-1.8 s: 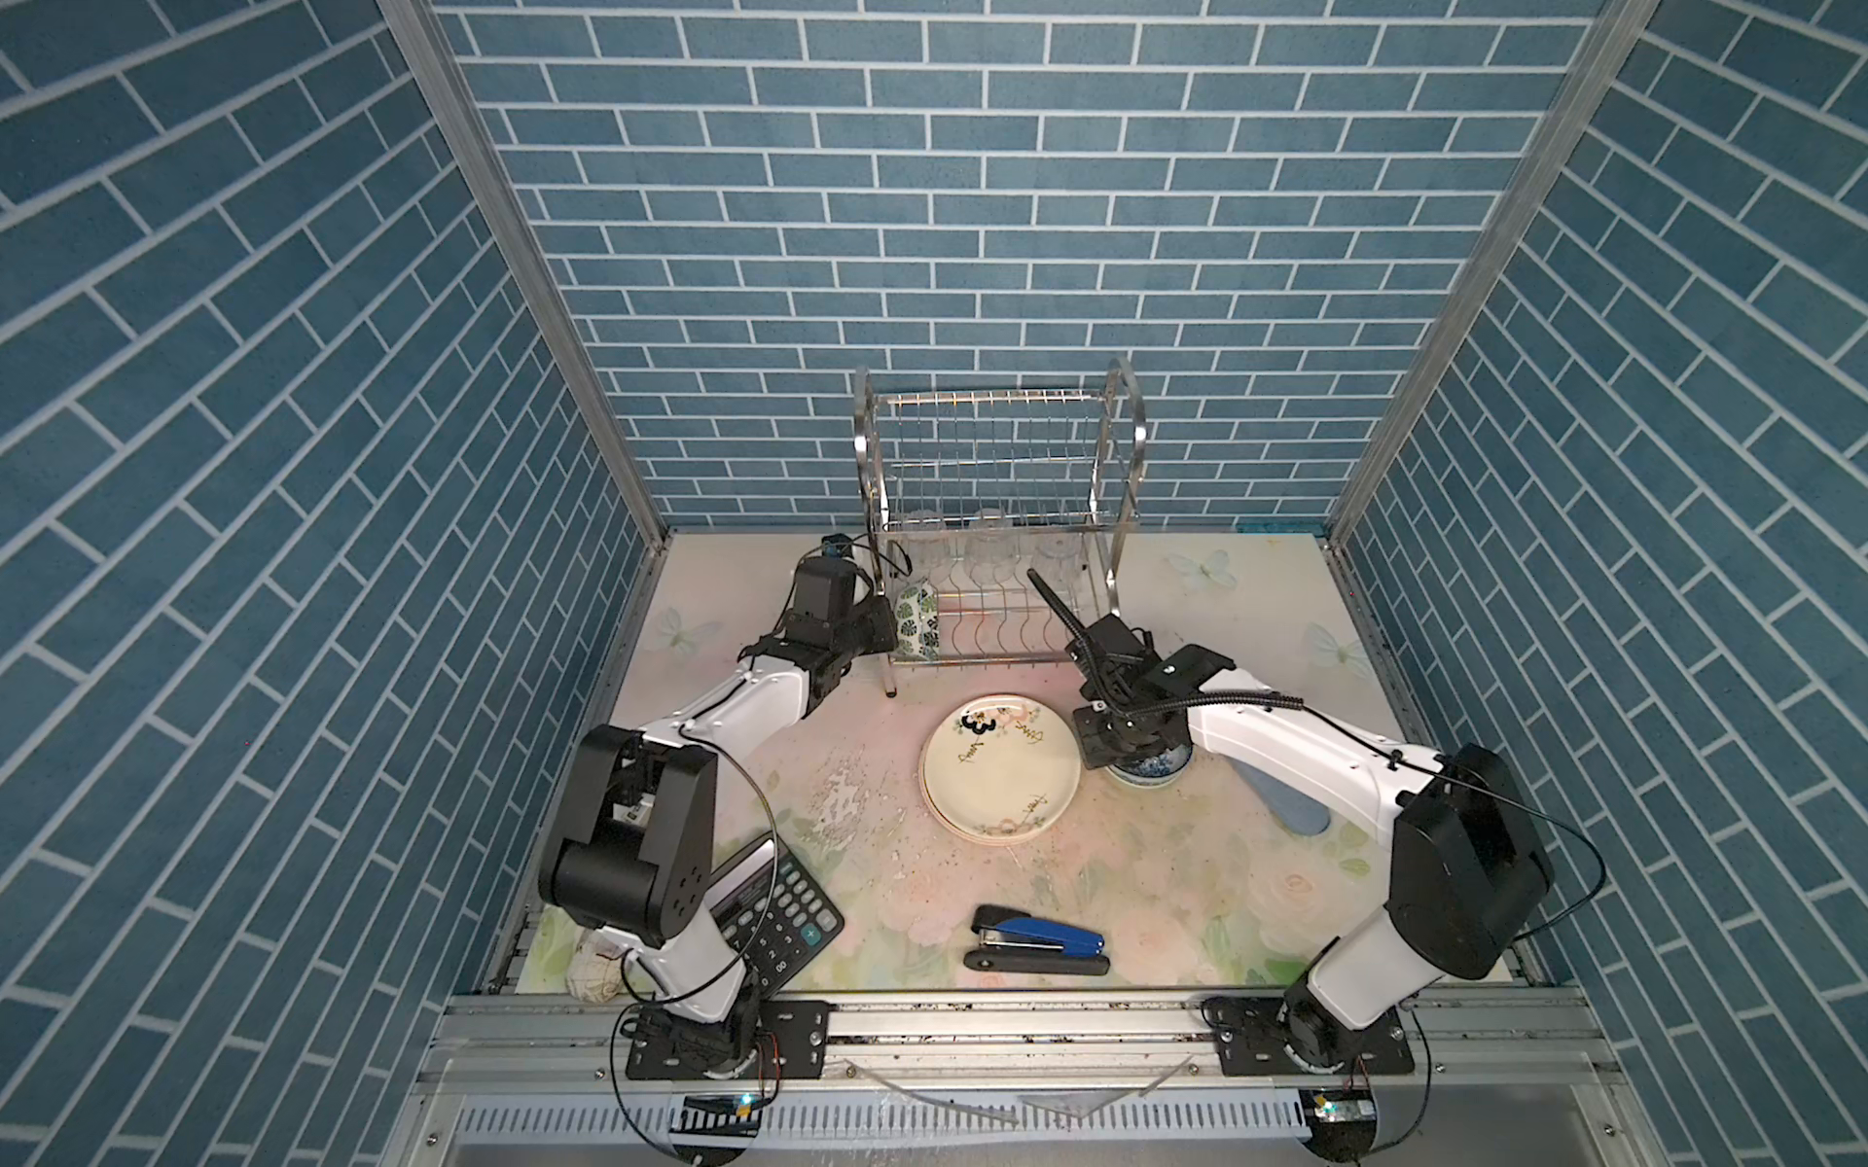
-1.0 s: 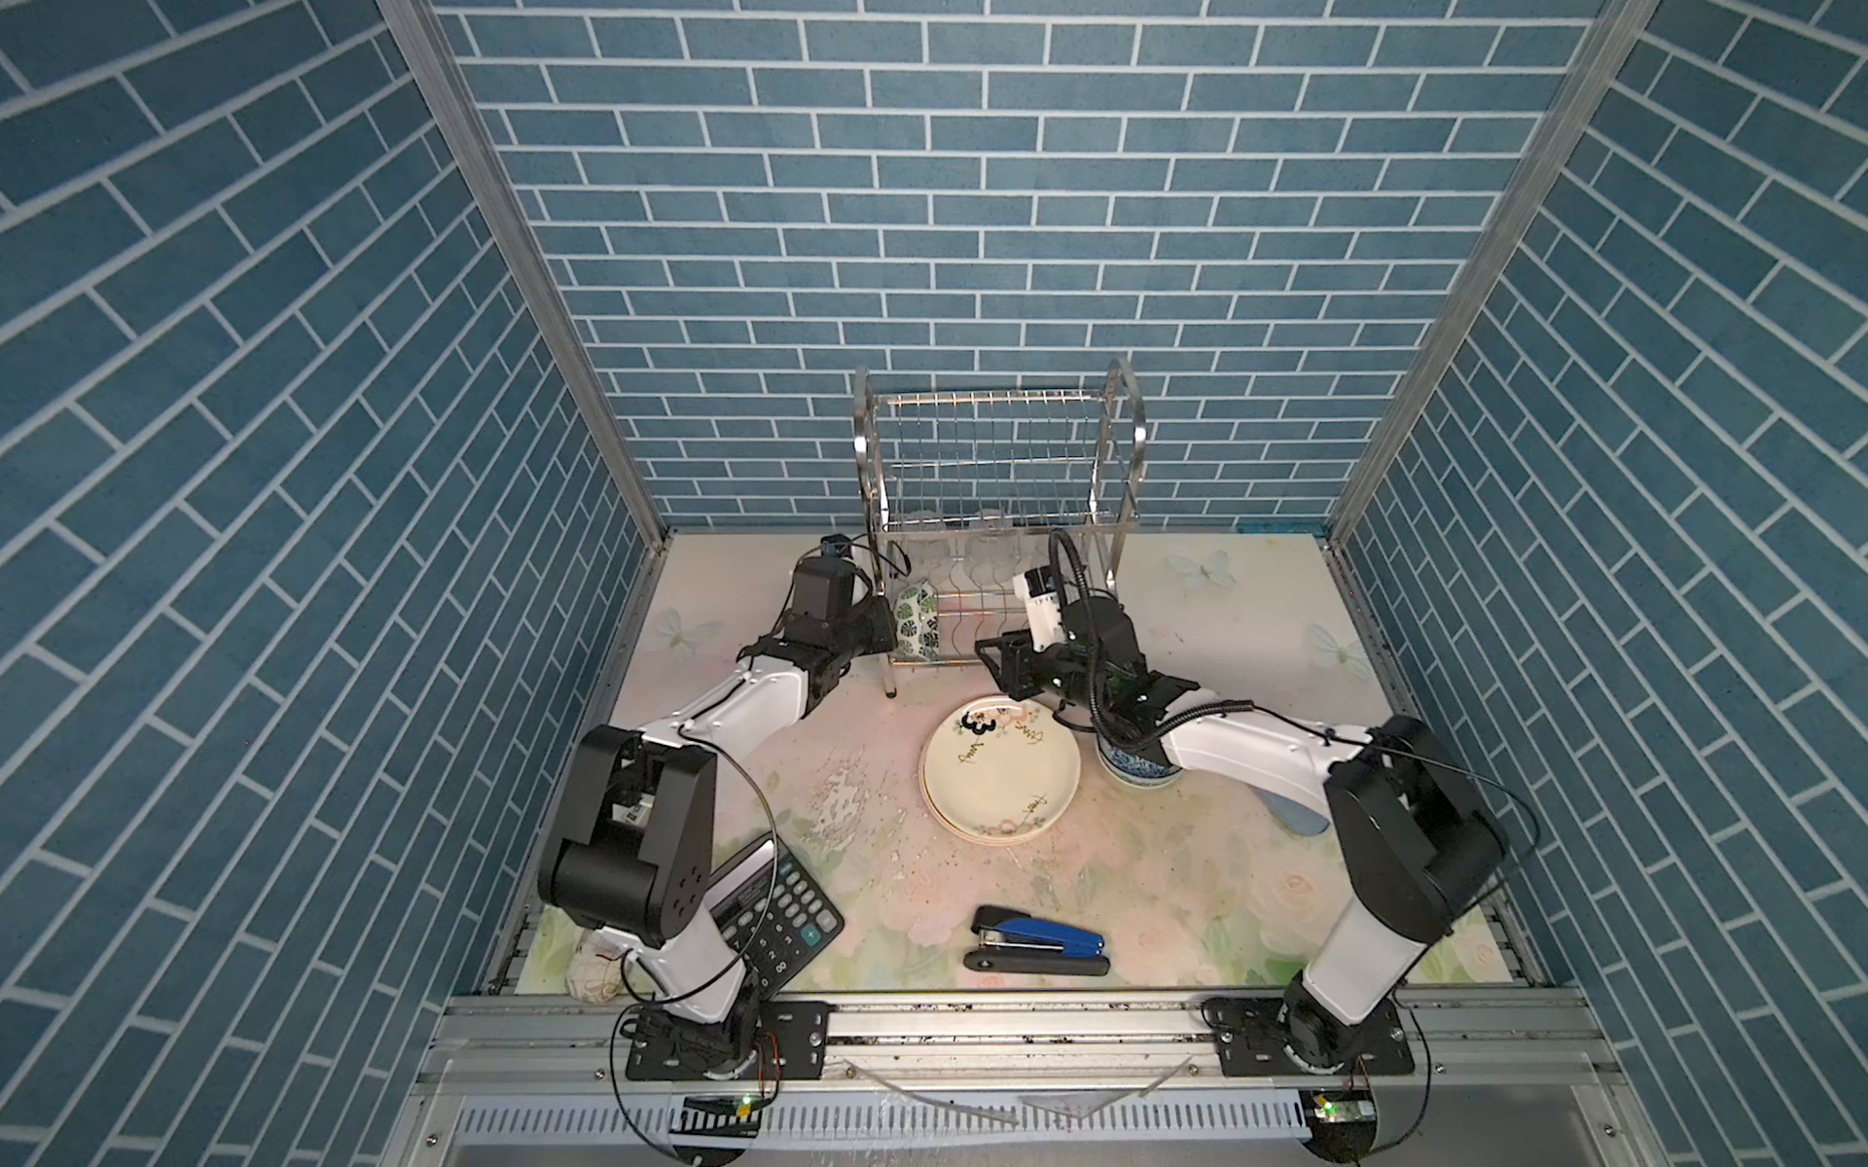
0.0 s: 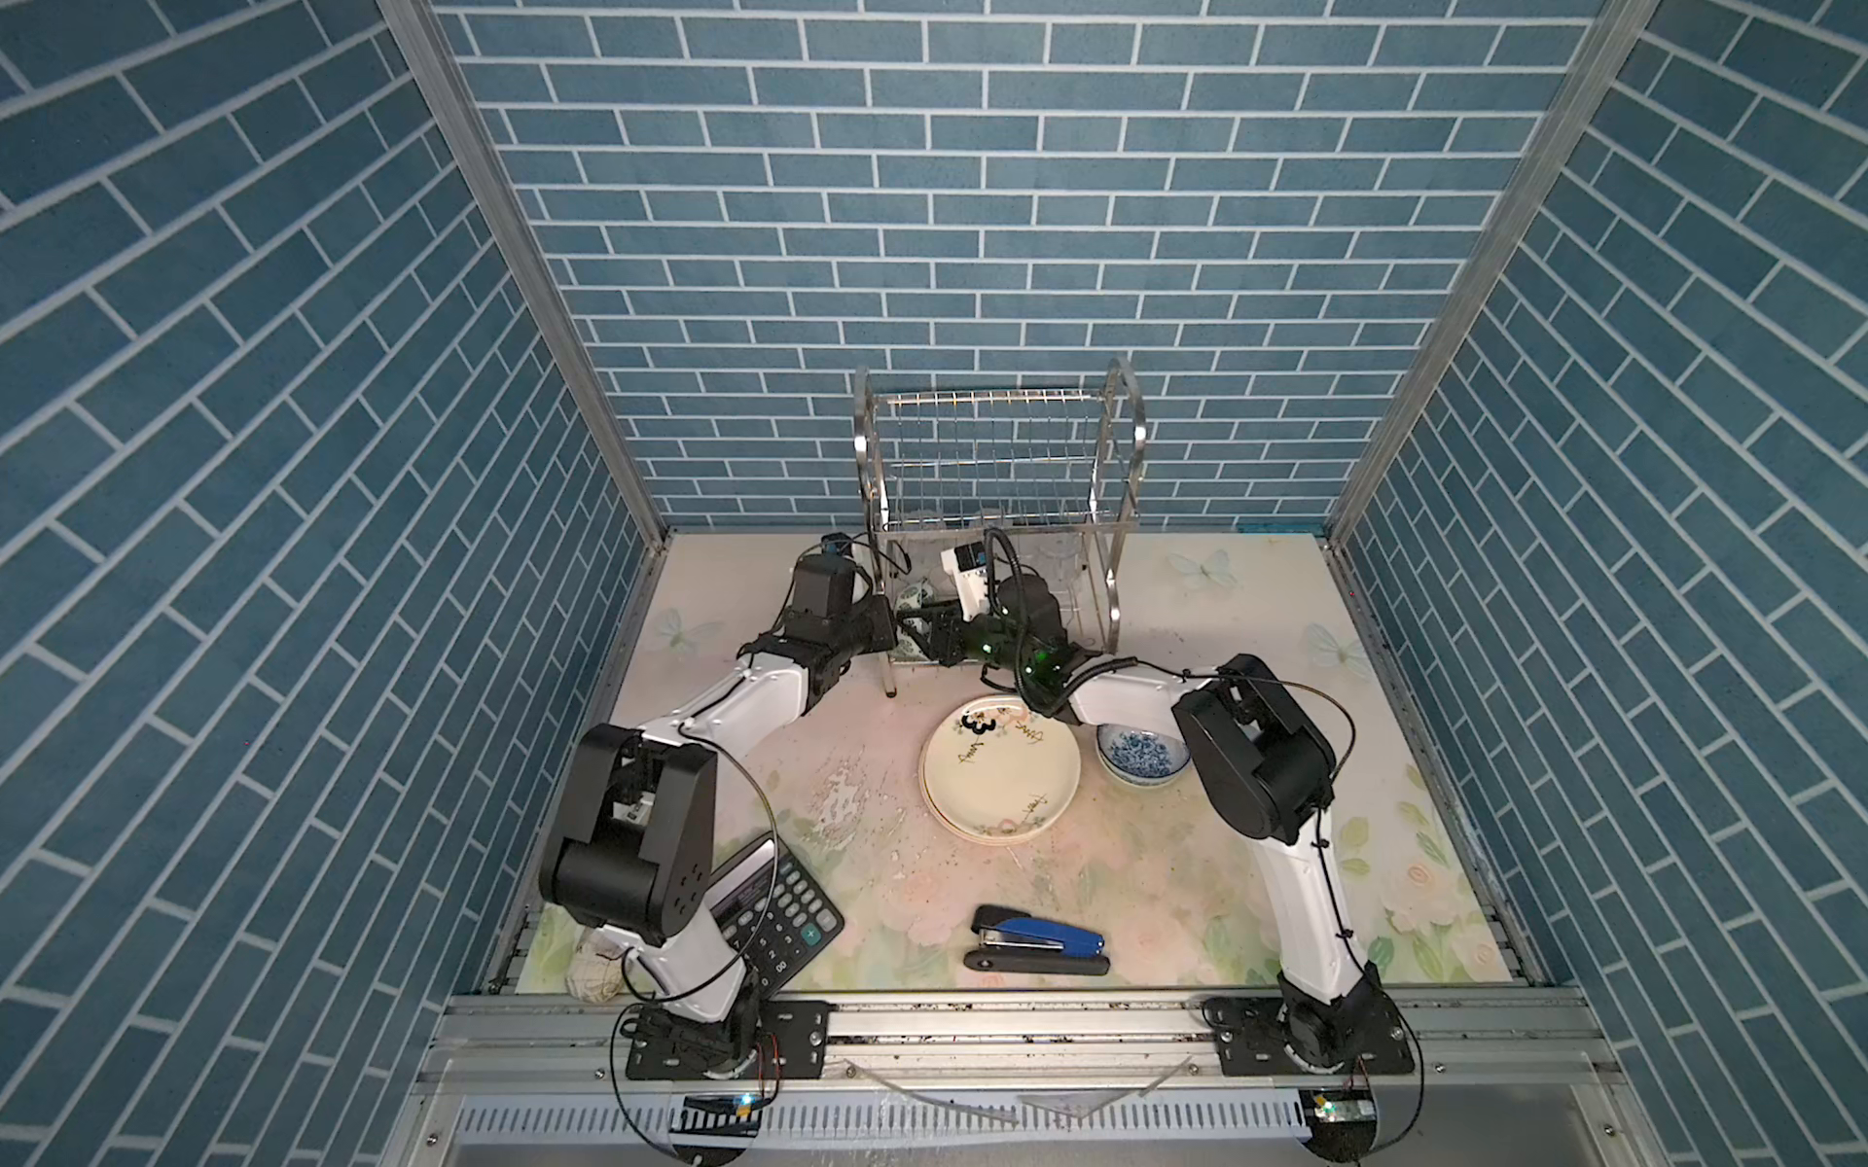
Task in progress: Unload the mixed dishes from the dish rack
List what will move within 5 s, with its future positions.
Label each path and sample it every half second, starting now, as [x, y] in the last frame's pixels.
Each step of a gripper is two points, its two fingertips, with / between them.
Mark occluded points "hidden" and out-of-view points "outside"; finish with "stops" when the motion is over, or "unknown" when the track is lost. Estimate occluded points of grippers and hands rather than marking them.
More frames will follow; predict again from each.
green leaf-patterned bowl: [916, 619] [916, 619] [916, 618] [914, 616] [918, 616] [923, 614] [925, 609] [932, 604] [946, 612] [971, 626] [1042, 654]
robot's right gripper: [897, 616]/[917, 610] [893, 622]/[907, 619] [889, 619]/[895, 618] [888, 615]/[891, 615] [898, 612]/[900, 612] [905, 607]/[907, 607] [906, 595]/[908, 596] [917, 587]/[918, 587] [930, 602]/[932, 601] [952, 625]/[955, 624] [1014, 664]/[1019, 662]

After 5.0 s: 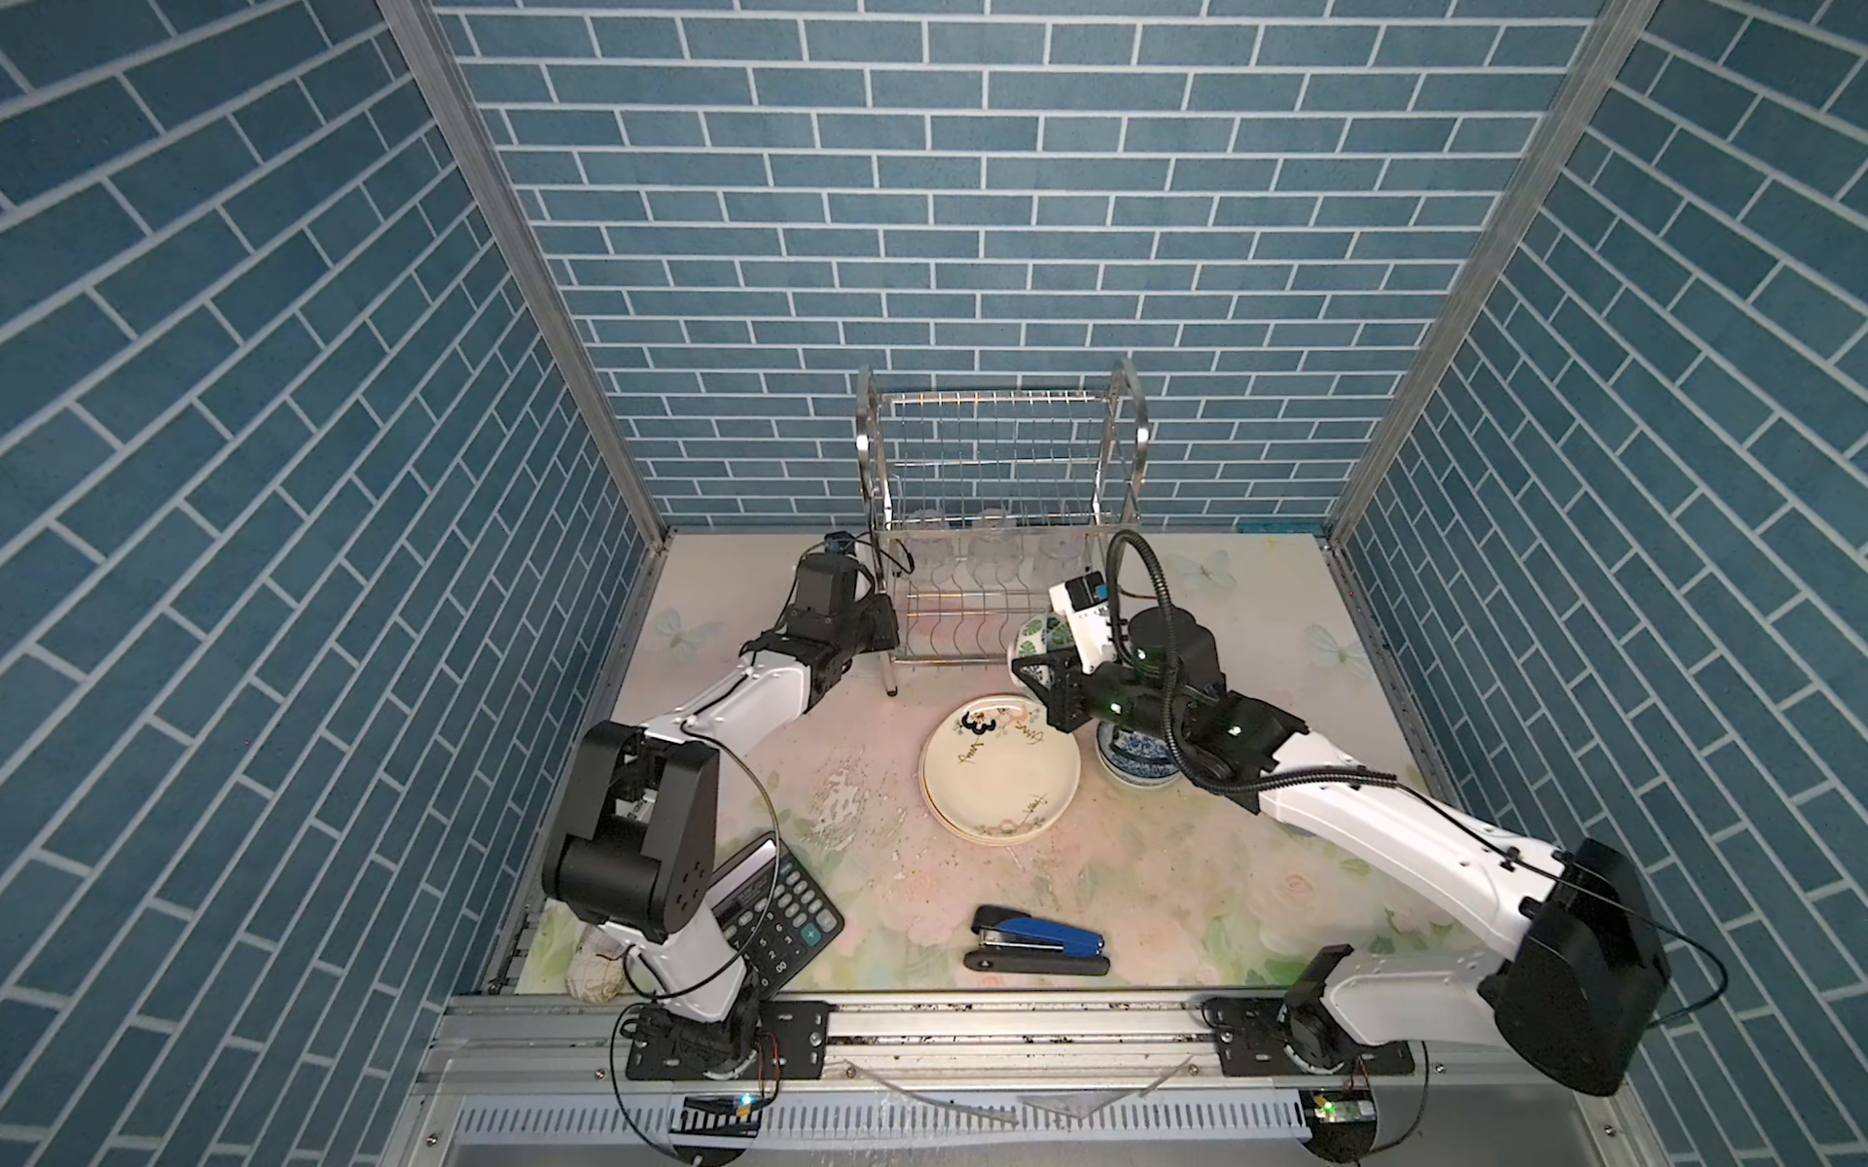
green leaf-patterned bowl: [1042, 654] [1135, 713] [1144, 730] stops
robot's right gripper: [1014, 664]/[1019, 662] [1109, 719]/[1115, 716] [1115, 720]/[1122, 718] [1112, 730]/[1118, 728] [1106, 749]/[1112, 746] [1104, 751]/[1119, 744] [1103, 752]/[1120, 746] [1098, 756]/[1115, 750] [1076, 723]/[1110, 713] [1019, 657]/[1084, 641] [1018, 627]/[1080, 614]

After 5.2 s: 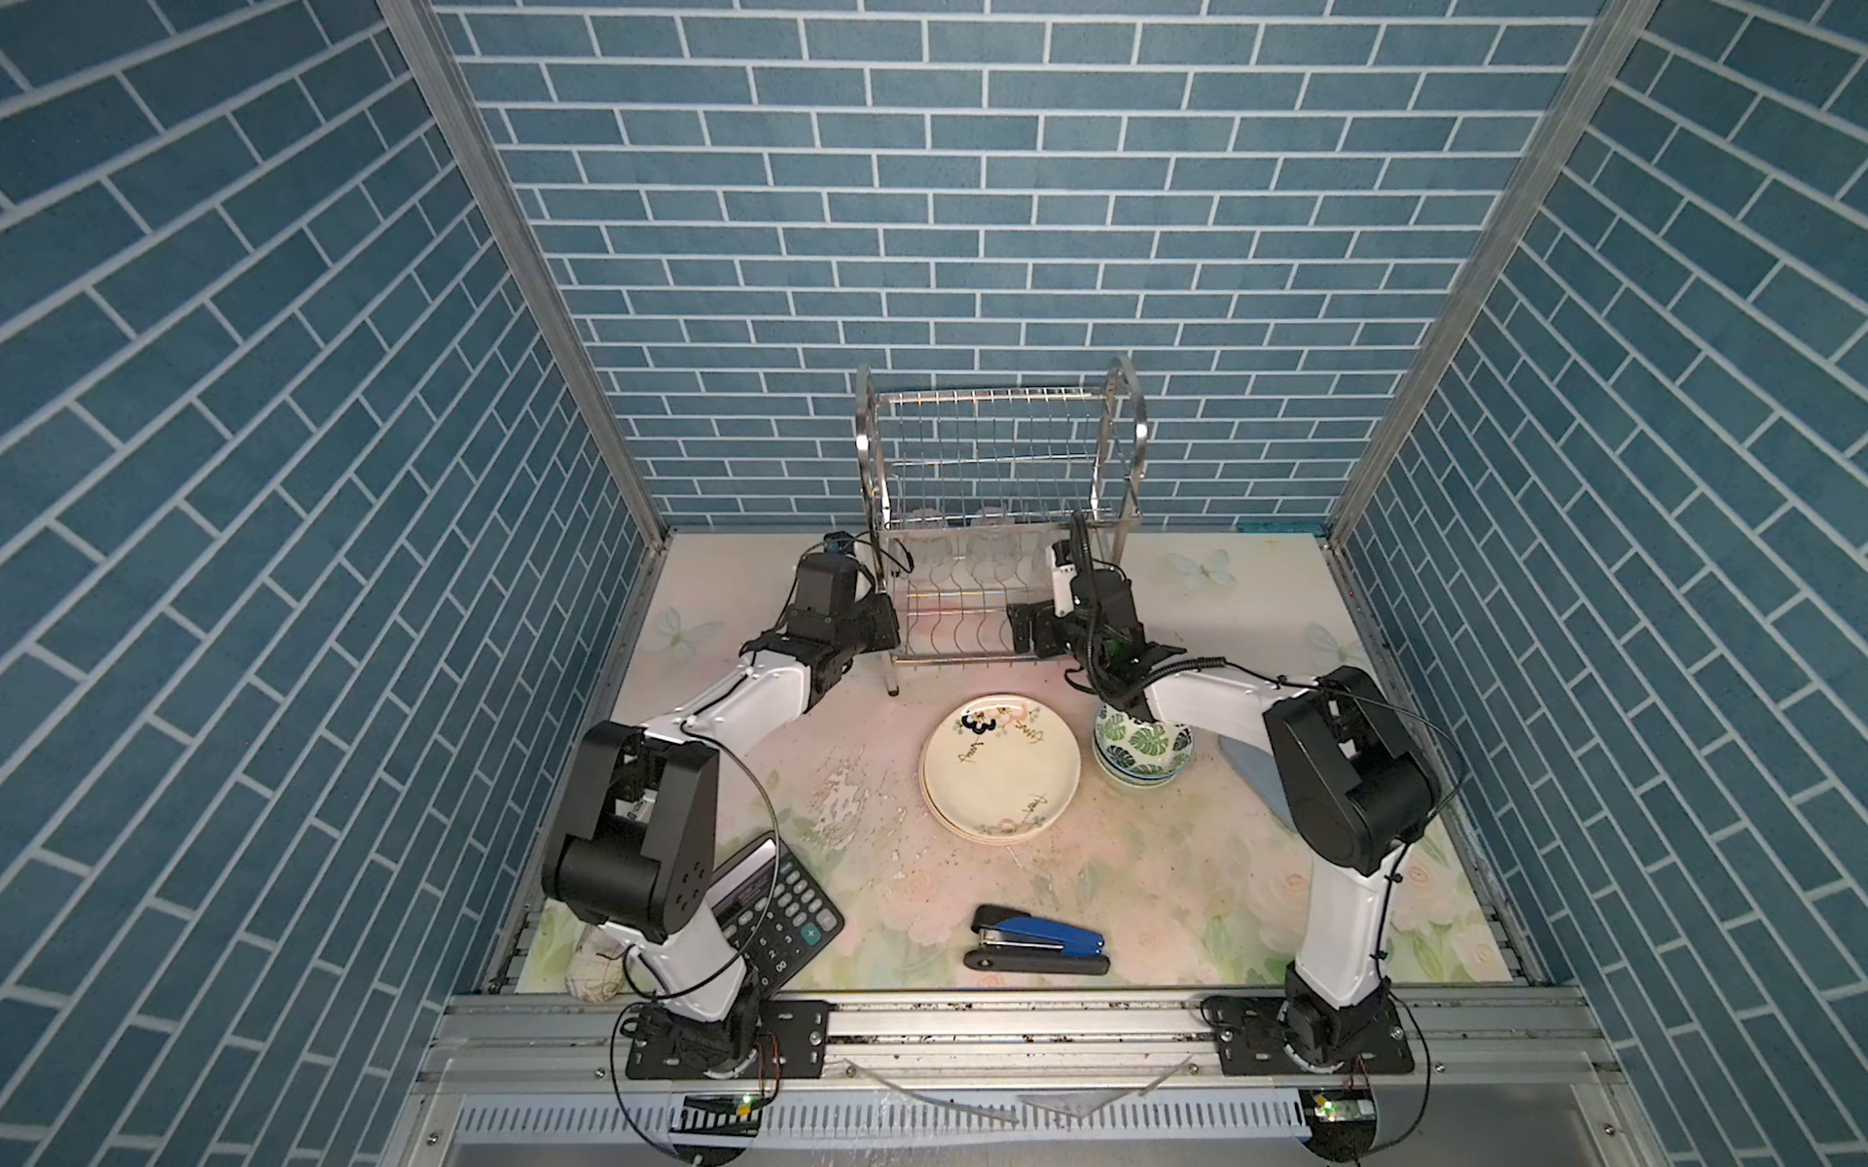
clear glass cup: [1045, 548] [1042, 545] [1039, 541] [1036, 537] [1036, 537] [1036, 540] [1039, 551] [1030, 568] [1026, 576] [1029, 586] [1033, 601]
robot's left gripper: [882, 613]/[891, 611] [882, 613]/[891, 611] [883, 612]/[892, 611] [881, 612]/[890, 610] [879, 612]/[889, 610] [880, 612]/[889, 610] [880, 612]/[889, 611] [879, 613]/[889, 611] [880, 613]/[889, 612] [872, 642]/[897, 638] [847, 652]/[888, 644]
robot's right gripper: [1010, 607]/[1072, 595] [1010, 568]/[1073, 556] [1015, 547]/[1078, 539] [1008, 532]/[1070, 523] [1016, 547]/[1067, 538] [1019, 545]/[1066, 536] [1019, 563]/[1066, 553] [1005, 584]/[1052, 576] [995, 576]/[1037, 581] [993, 565]/[1029, 576] [999, 591]/[1031, 603]

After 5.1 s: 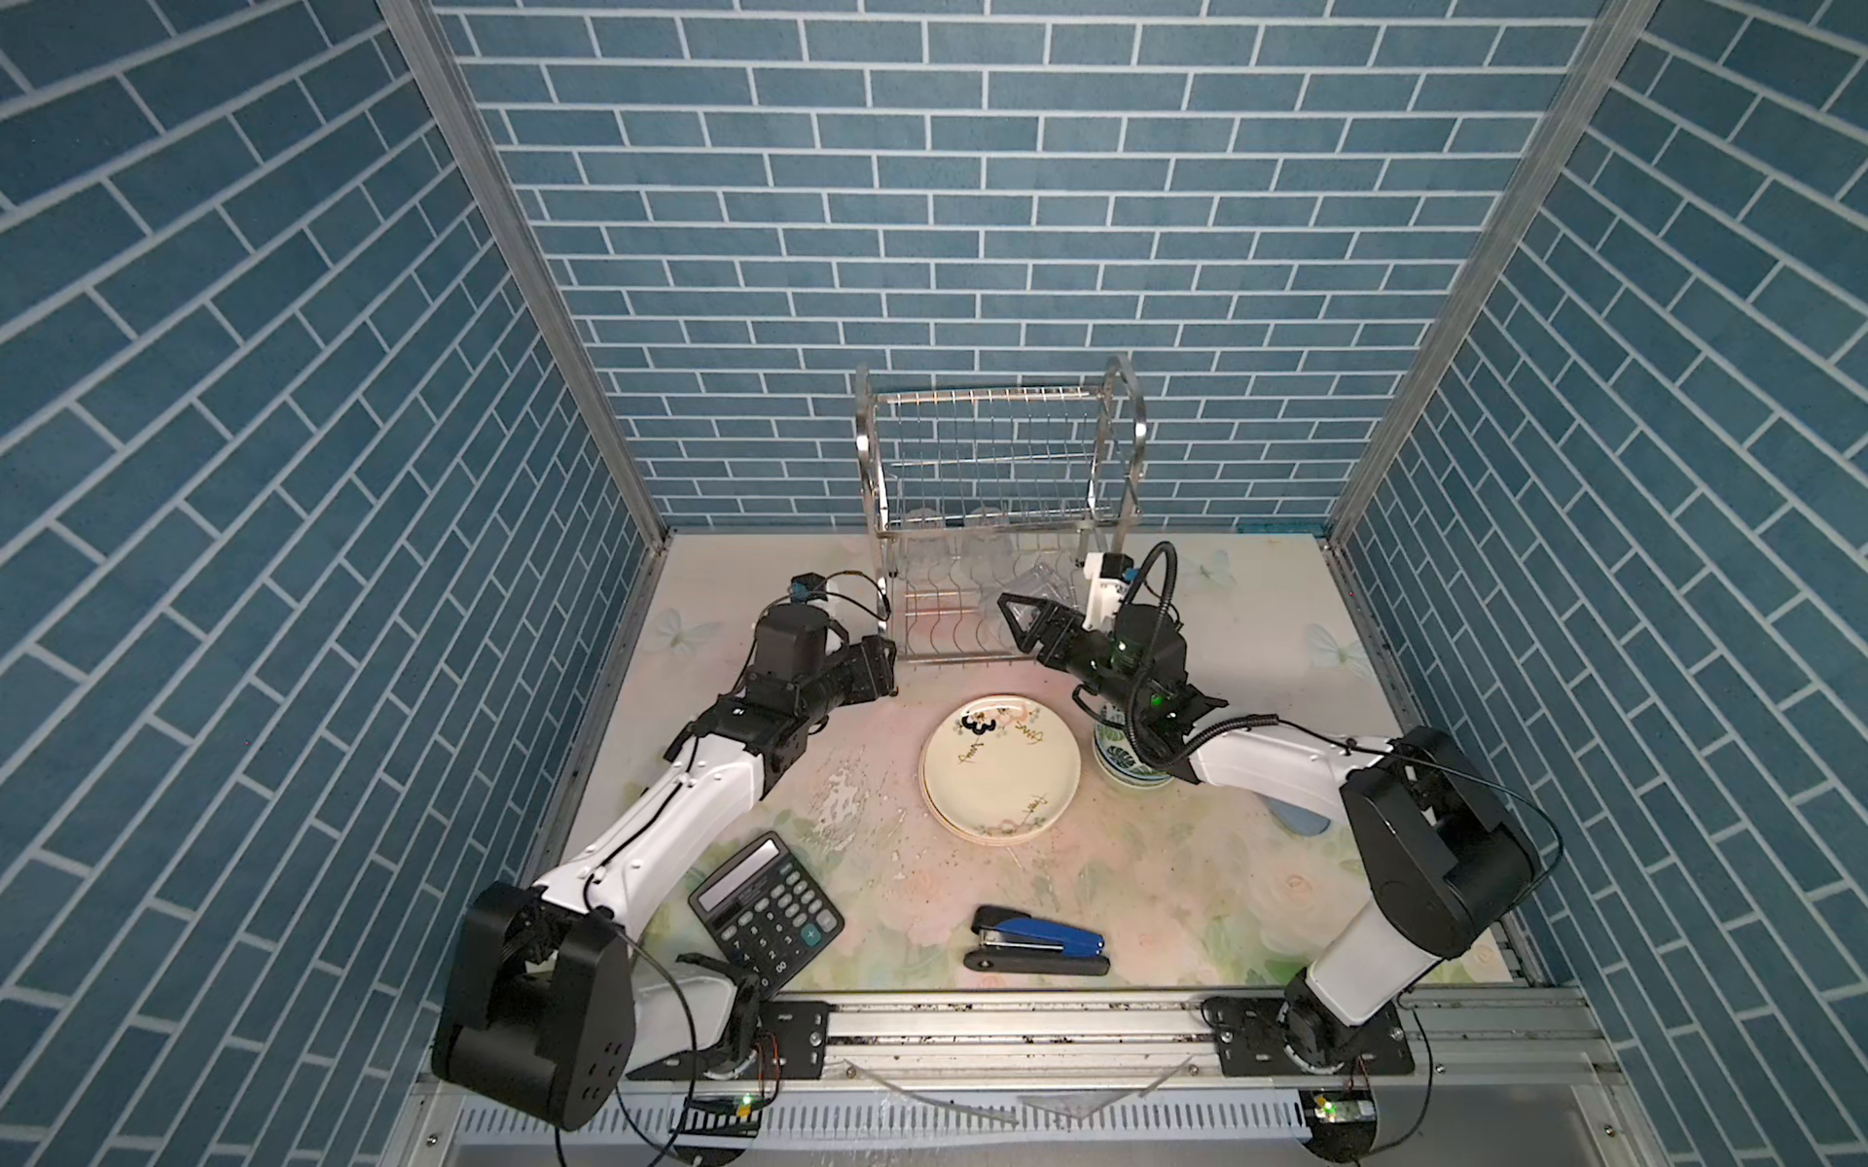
clear glass cup: [1033, 604] [1032, 626] [1030, 635] [1028, 640] [1024, 645] hidden hidden hidden hidden [1103, 834] [1103, 834]
robot's left gripper: [849, 656]/[895, 648] [932, 673]/[992, 684] [986, 680]/[1025, 691] [1017, 665]/[1036, 671] [1029, 662]/[1033, 663] [1010, 681]/[1013, 683] [949, 704]/[953, 705] [966, 749]/[970, 751] [1093, 810]/[1096, 814] [1113, 848]/[1116, 852] [1115, 865]/[1118, 869]
robot's right gripper: [1002, 599]/[1034, 611] [1014, 618]/[1034, 640] [1011, 619]/[1023, 642] [1012, 621]/[1017, 647] [1010, 618]/[1009, 647] [1020, 630]/[1027, 664] [1112, 638]/[1146, 664] [1162, 678]/[1234, 697] [1239, 705]/[1323, 727] [1269, 716]/[1356, 739] [1285, 717]/[1375, 741]

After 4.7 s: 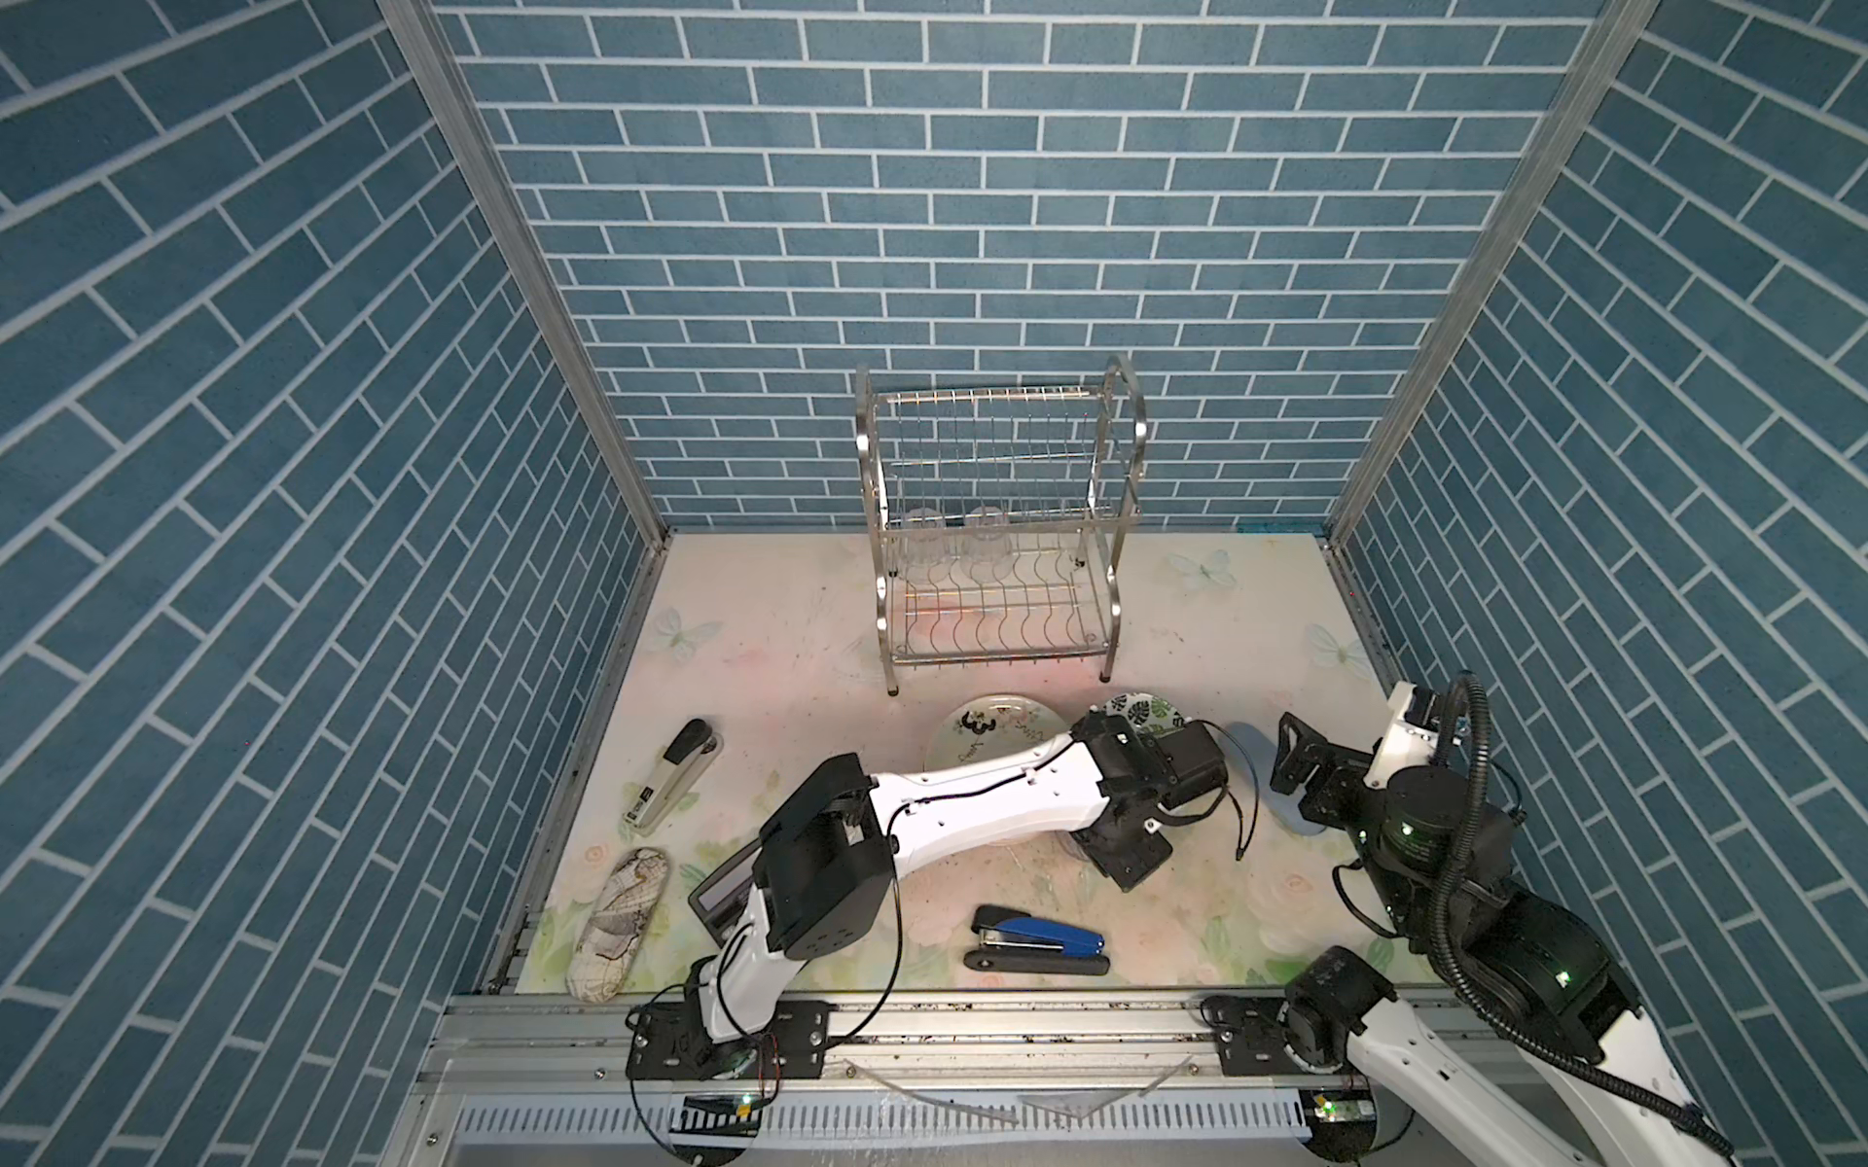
robot's left gripper: [1113, 858]/[1116, 862] [1118, 865]/[1121, 869] [1117, 859]/[1126, 871] [1073, 751]/[1103, 778] [908, 676]/[976, 688] [861, 659]/[932, 658] [866, 650]/[927, 646] [885, 640]/[926, 640] [887, 634]/[920, 636] [883, 622]/[923, 623] [894, 617]/[903, 616]
robot's right gripper: [1283, 717]/[1373, 741] [1285, 717]/[1376, 740] [1275, 717]/[1366, 740] [1210, 710]/[1296, 720] [1118, 698]/[1195, 690] [1025, 687]/[1091, 658] [1001, 617]/[1061, 594] [982, 599]/[1038, 576] stops

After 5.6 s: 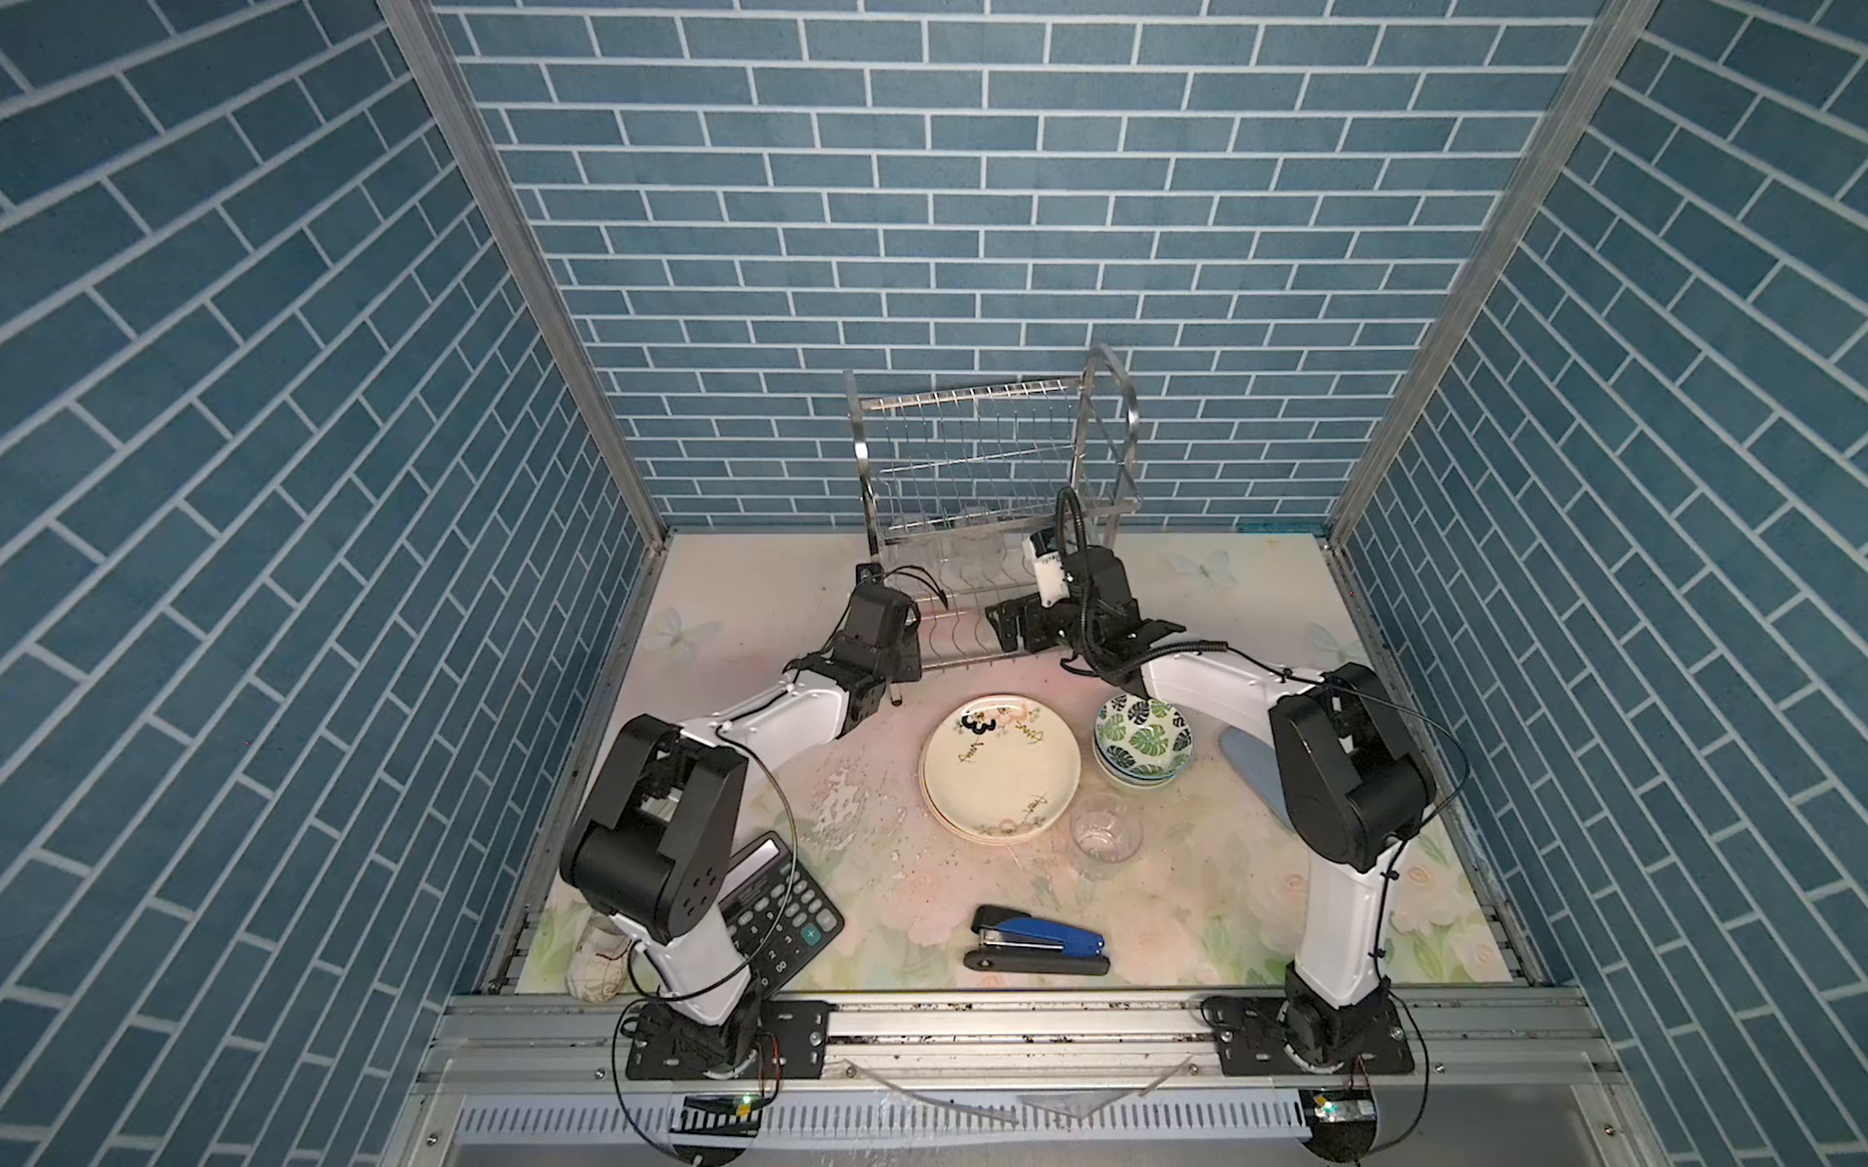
clear glass cup: [975, 546] [972, 546] [972, 541] [974, 540] [980, 542] [986, 546] [999, 561] [995, 576] [984, 593] [977, 615] [972, 633]
robot's right gripper: [988, 612]/[1044, 594] [965, 592]/[1020, 570] [951, 570]/[1007, 552] [951, 550]/[1008, 536] [966, 555]/[1018, 548] [973, 553]/[1020, 548] [976, 580]/[1021, 580] [959, 582]/[993, 599] [944, 575]/[962, 608] [939, 588]/[950, 622] [958, 616]/[970, 650]

